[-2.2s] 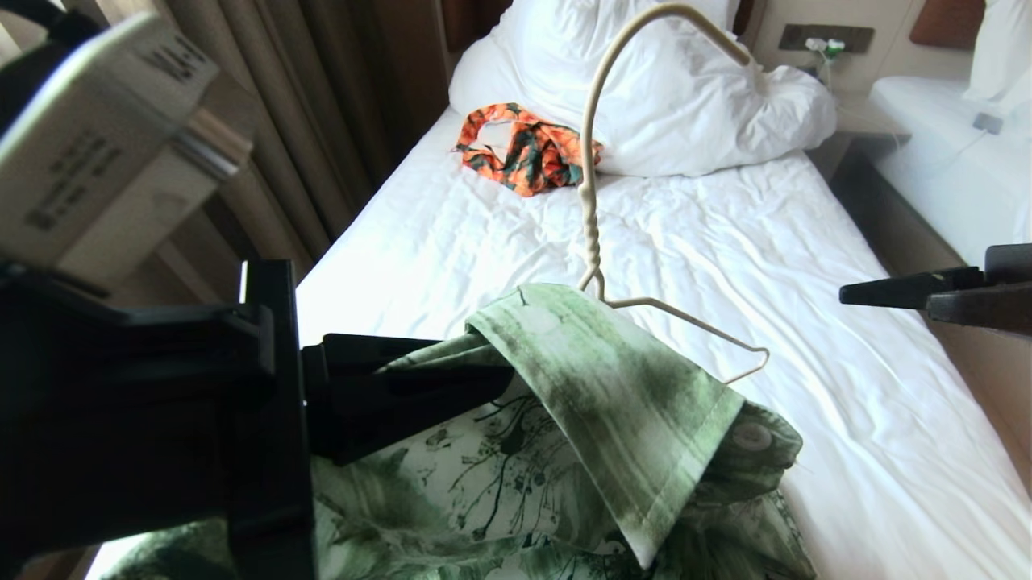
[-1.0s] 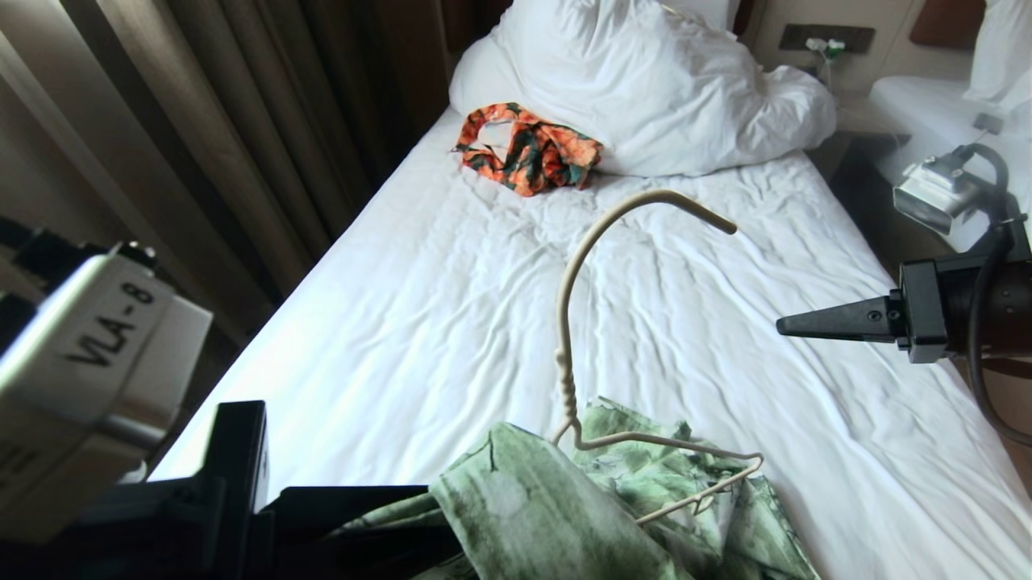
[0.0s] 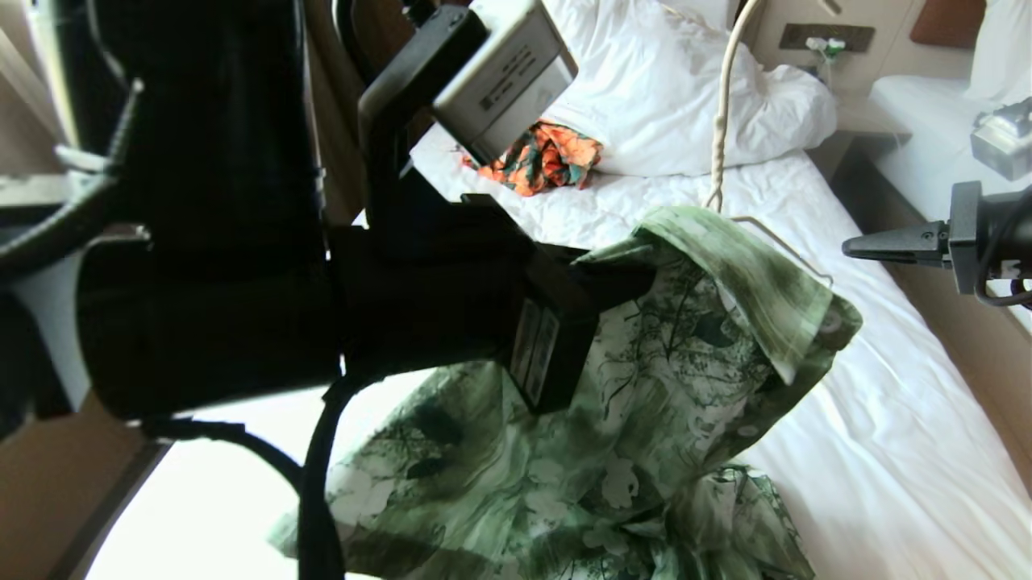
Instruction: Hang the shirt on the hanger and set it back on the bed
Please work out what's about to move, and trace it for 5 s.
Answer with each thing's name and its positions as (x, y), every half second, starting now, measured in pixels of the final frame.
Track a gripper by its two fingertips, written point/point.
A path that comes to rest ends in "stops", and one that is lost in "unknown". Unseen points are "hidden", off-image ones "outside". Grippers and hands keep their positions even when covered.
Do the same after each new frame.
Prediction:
green patterned shirt: (593, 422) (575, 365) (562, 384) (563, 496) (593, 512) (605, 512) (605, 513) (605, 514) (605, 514) (588, 506) (575, 499)
beige wire hanger: (701, 201) (671, 126) (648, 172) (632, 371) (610, 435) (603, 445) (601, 449) (599, 450) (595, 448) (573, 409) (549, 383)
robot's left gripper: (640, 274)/(646, 279) (625, 187)/(629, 191) (598, 184)/(602, 187) (583, 419)/(587, 425) (547, 483)/(550, 489) (543, 493)/(546, 500) (544, 497)/(547, 504) (542, 496)/(545, 503) (540, 498)/(543, 505) (519, 469)/(522, 476) (487, 443)/(490, 450)
robot's right gripper: (846, 249)/(846, 249) (851, 218)/(852, 218) (856, 202)/(856, 203) (792, 245)/(792, 245) (673, 306)/(673, 307) (573, 355)/(605, 360) (554, 399)/(606, 400) (557, 427)/(597, 423) (586, 424)/(587, 423) (624, 407)/(625, 407) (660, 383)/(661, 383)

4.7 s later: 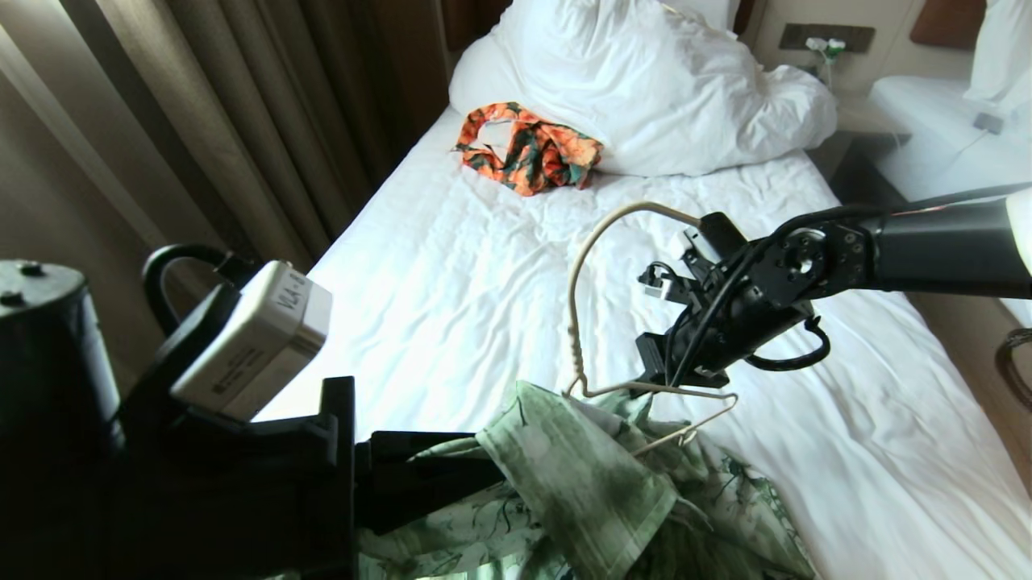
green patterned shirt: (580, 503) (572, 497) (564, 491) (565, 491) (580, 480) (589, 468) (633, 451) (669, 422) (669, 398) (669, 374) (670, 362)
beige wire hanger: (564, 392) (542, 379) (519, 367) (527, 379) (545, 390) (599, 354) (662, 323) (689, 269) (683, 229) (677, 188) (682, 167)
robot's left gripper: (507, 454)/(511, 461) (475, 441)/(478, 448) (456, 441)/(459, 447) (464, 448)/(468, 455) (485, 455)/(488, 462) (546, 409)/(550, 414) (622, 376)/(627, 380) (658, 313)/(664, 315) (649, 252)/(655, 254) (643, 220)/(649, 221) (645, 199)/(651, 200)
robot's right gripper: (637, 396)/(638, 397) (670, 383)/(671, 383) (691, 381)/(692, 381) (698, 364)/(699, 364) (706, 345)/(707, 346) (706, 332)/(707, 333) (719, 287)/(720, 288) (752, 255)/(752, 256) (765, 247)/(766, 247) (772, 250)/(776, 251) (886, 207)/(873, 224)

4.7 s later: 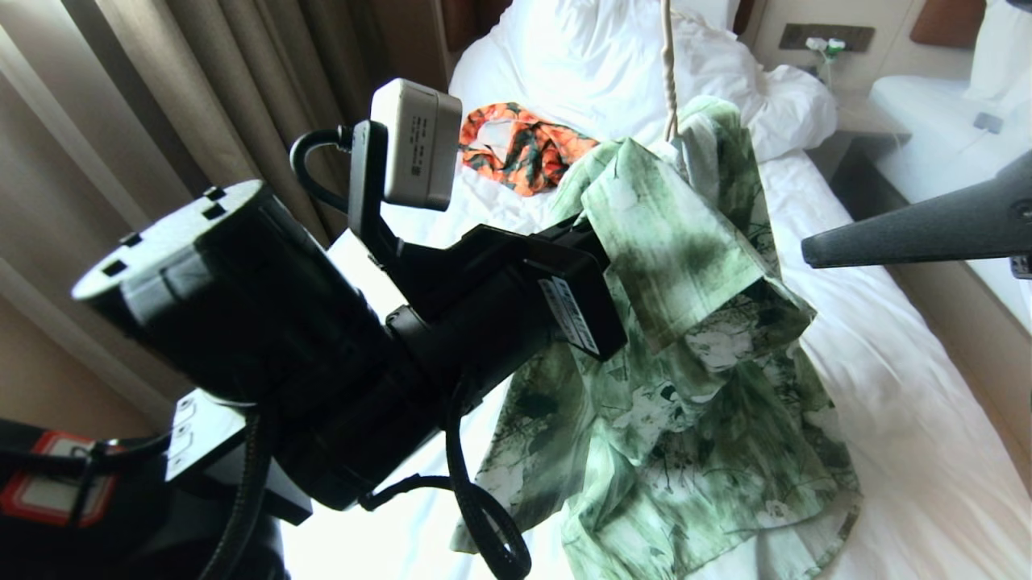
green patterned shirt: (669, 362) (671, 362) (673, 362) (674, 363) (674, 364) (670, 367) (656, 376) (638, 383) (626, 389) (616, 394) (610, 384)
beige wire hanger: (674, 169) (689, 166) (704, 162) (711, 163) (712, 164) (707, 165) (700, 168) (694, 174) (685, 180) (678, 184) (688, 166)
robot's left gripper: (639, 205)/(644, 206) (656, 193)/(662, 194) (672, 191)/(677, 192) (678, 201)/(684, 202) (679, 204)/(685, 205) (677, 201)/(683, 202) (685, 231)/(691, 233) (660, 235)/(666, 236) (580, 228)/(604, 235) (485, 192)/(572, 213) (345, 184)/(405, 195)
robot's right gripper: (806, 251)/(813, 254) (996, 61)/(942, 130) (967, 45)/(967, 46) (862, 61)/(879, 51) (728, 77)/(791, 40) (662, 106)/(706, 79) (676, 94)/(679, 92) (684, 81)/(688, 79) (685, 74)/(689, 72) (686, 76)/(690, 74) (700, 44)/(704, 42)

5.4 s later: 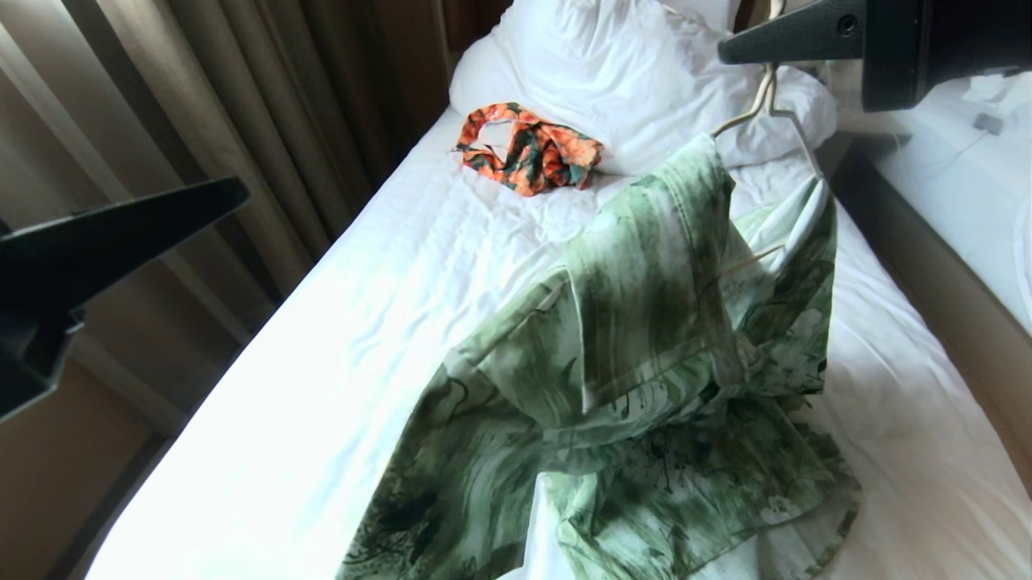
green patterned shirt: (616, 387) (643, 372) (658, 343) (663, 324) (667, 315) (674, 315) (687, 315) (701, 312) stops
beige wire hanger: (706, 166) (750, 154) (747, 124) (739, 101) (738, 97) (749, 119) (761, 129) (774, 130) stops
robot's left gripper: (251, 202)/(254, 202) (234, 242)/(235, 242) (261, 268)/(262, 269) (288, 277)/(289, 277) (315, 281)/(316, 281) (403, 289)/(404, 290) (520, 287)/(549, 298) (512, 278)/(575, 313) (517, 248)/(589, 295) (545, 250)/(581, 272) (514, 271)/(515, 271)
robot's right gripper: (727, 48)/(731, 47) (779, 54)/(782, 52) (797, 20)/(801, 19) outside outside (804, 29)/(808, 28) (814, 50)/(818, 49) (828, 56)/(832, 56) stops

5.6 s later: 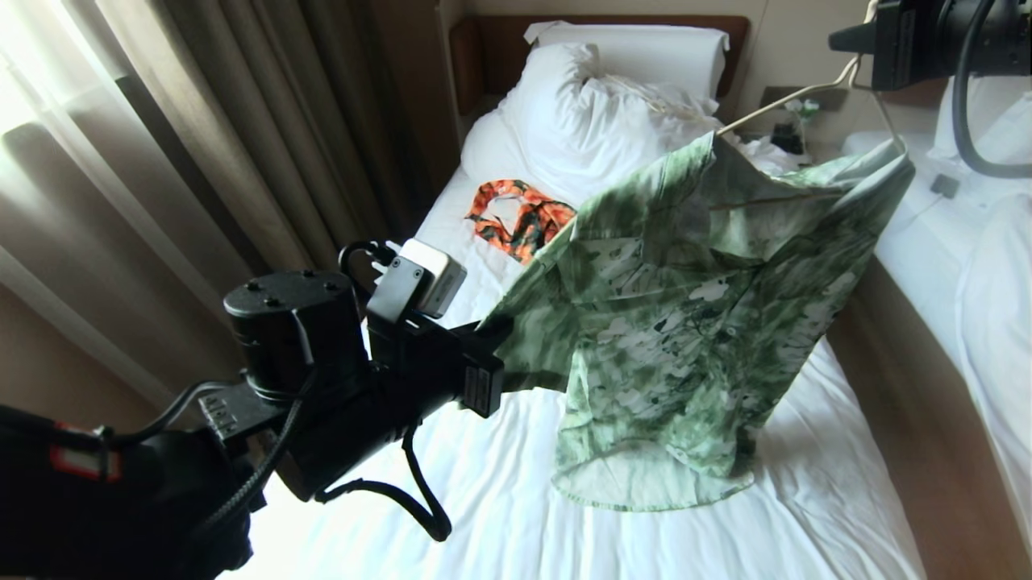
green patterned shirt: (693, 319) (698, 320) (703, 321) (704, 323) (691, 324) (675, 325) (645, 321) (614, 320) (577, 322) stops
beige wire hanger: (784, 122) (783, 127) (781, 132) (778, 136) (767, 139) (750, 142) (711, 142) (673, 144) (636, 150) stops
robot's left gripper: (507, 325)/(508, 326) (512, 337)/(526, 345) (474, 287)/(537, 316) (573, 271)/(627, 296) (674, 261)/(676, 262) (718, 251)/(720, 252) (780, 254)/(782, 254) (710, 262)/(711, 262) (699, 280)/(700, 280) (676, 274)/(677, 275) (658, 270)/(704, 292)
robot's right gripper: (839, 40)/(843, 39) (839, 42)/(843, 41) (833, 49)/(836, 48) (826, 61)/(829, 60) (808, 69)/(811, 68) (787, 80)/(791, 79) (770, 85)/(773, 84) (734, 79)/(737, 78) (696, 85)/(699, 85) (691, 91)/(694, 91) (697, 94)/(700, 94)

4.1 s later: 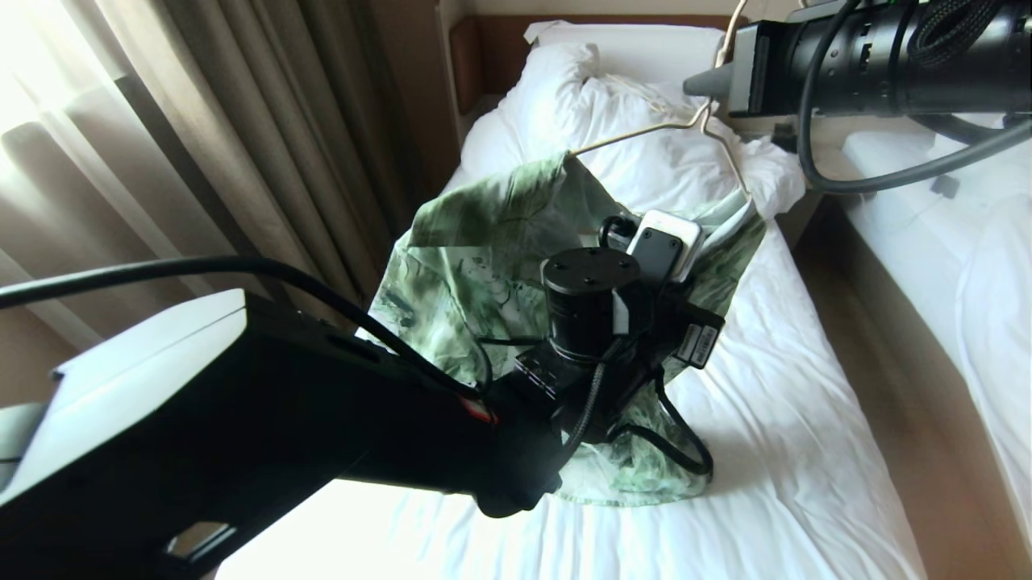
green patterned shirt: (568, 322) (571, 324) (574, 325) (577, 325) (579, 325) (583, 325) (591, 323) (598, 320) (606, 319) (617, 320) (624, 328)
beige wire hanger: (626, 151) (630, 154) (635, 156) (633, 156) (630, 156) (629, 155) (634, 149) (639, 143) (647, 139) (658, 138) (671, 146)
robot's left gripper: (692, 279)/(694, 280) (672, 276)/(678, 279) (656, 270)/(712, 296) (660, 276)/(734, 314) (670, 290)/(745, 330) (700, 298)/(704, 300) (696, 294)/(697, 295) (679, 255)/(680, 256) (664, 244)/(665, 244) (669, 244)/(670, 245) (669, 241)/(689, 248)
robot's right gripper: (693, 86)/(696, 86) (693, 93)/(696, 93) (698, 94)/(701, 94) (694, 91)/(697, 91) (691, 92)/(694, 92) (693, 94)/(696, 94) (704, 90)/(707, 90) (714, 95)/(716, 95) (720, 98)/(723, 98) (729, 101)/(732, 101) (734, 107)/(737, 106)

